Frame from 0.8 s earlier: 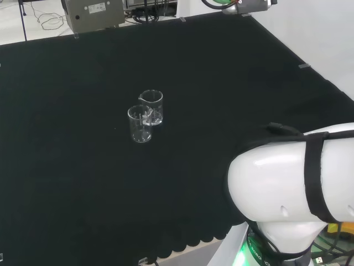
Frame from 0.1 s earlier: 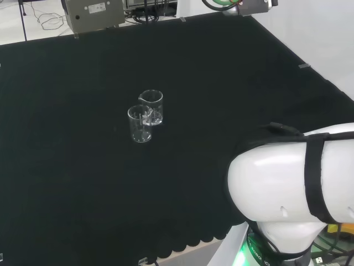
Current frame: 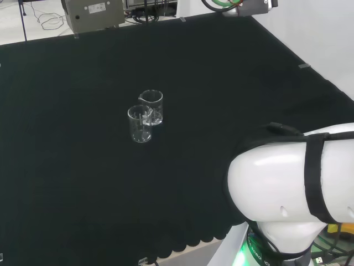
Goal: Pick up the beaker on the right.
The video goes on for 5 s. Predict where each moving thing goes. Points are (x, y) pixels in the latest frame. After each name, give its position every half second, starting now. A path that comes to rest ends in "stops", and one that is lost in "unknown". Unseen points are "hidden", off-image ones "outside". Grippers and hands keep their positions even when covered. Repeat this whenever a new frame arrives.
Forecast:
robot's hand: outside outside outside (184, 26) (199, 54) (190, 56) (190, 75) (179, 84) (175, 89) (171, 97) (165, 97)

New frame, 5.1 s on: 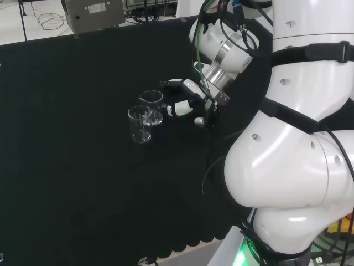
clear glass beaker: (152, 108) (152, 107) (152, 107) (152, 107) (151, 106) (151, 105) (152, 105) (152, 104) (154, 100) (158, 91) (161, 81)
robot's hand: (163, 98) (159, 98) (155, 100) (153, 101) (152, 101) (153, 99) (148, 97) (147, 97) (147, 100) (147, 96) (157, 77)

